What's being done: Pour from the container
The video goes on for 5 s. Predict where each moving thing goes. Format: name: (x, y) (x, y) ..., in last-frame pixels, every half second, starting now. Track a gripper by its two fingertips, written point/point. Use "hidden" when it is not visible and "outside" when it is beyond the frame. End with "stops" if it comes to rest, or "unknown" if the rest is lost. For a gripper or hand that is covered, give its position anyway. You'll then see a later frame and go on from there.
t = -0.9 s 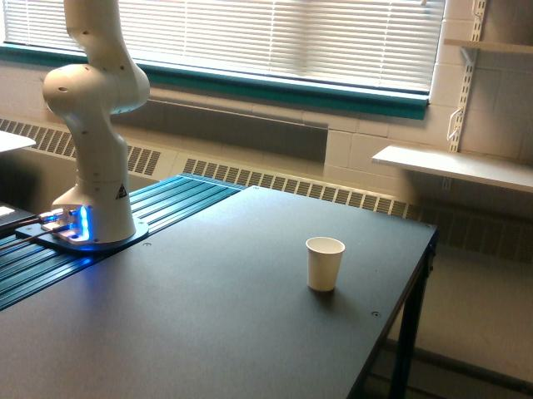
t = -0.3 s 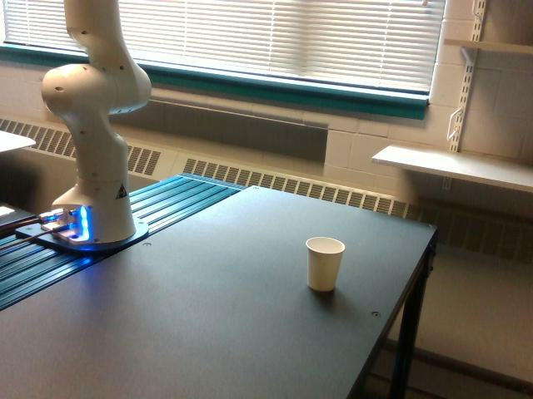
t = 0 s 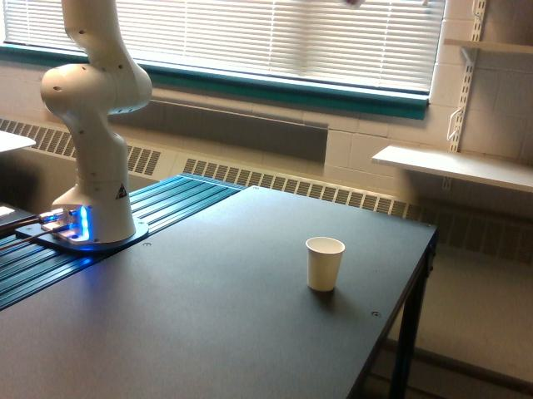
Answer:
clear plastic cup: (356, 1) (335, 10) (344, 69) (348, 105) (344, 133) (328, 148) (314, 163) (305, 180) (299, 192) (295, 200) (295, 205)
small dark red pieces: (353, 1) (323, 24) (324, 89) (328, 121) (325, 145) (311, 157) (296, 170) (288, 184) (282, 195) (283, 205) (299, 218)
gripper: outside outside (335, 69)/(338, 68) (347, 119)/(349, 118) (342, 134)/(344, 133) (328, 148)/(329, 147) (313, 163)/(314, 162) (301, 184)/(303, 183) (298, 190)/(299, 189) (295, 198)/(296, 196) (294, 202)/(296, 201)

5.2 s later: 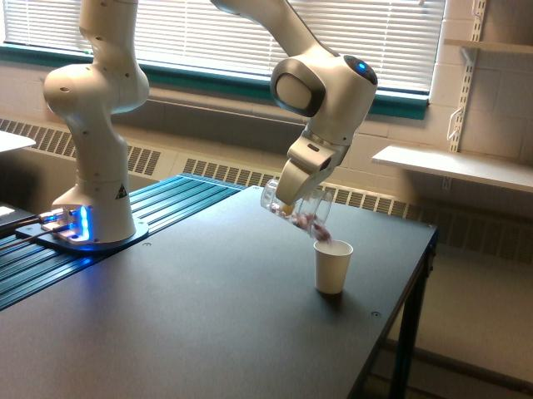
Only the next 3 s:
clear plastic cup: (297, 206) (295, 206) (298, 205) (301, 204) (304, 204) (312, 198) (320, 187)
small dark red pieces: (306, 223) (293, 220) (301, 223) (308, 225) hidden hidden hidden
gripper: (296, 203)/(297, 202) (295, 204)/(296, 203) (292, 205)/(294, 204) (298, 201)/(300, 200) (301, 204)/(303, 203) (310, 201)/(312, 199) (318, 180)/(320, 179)

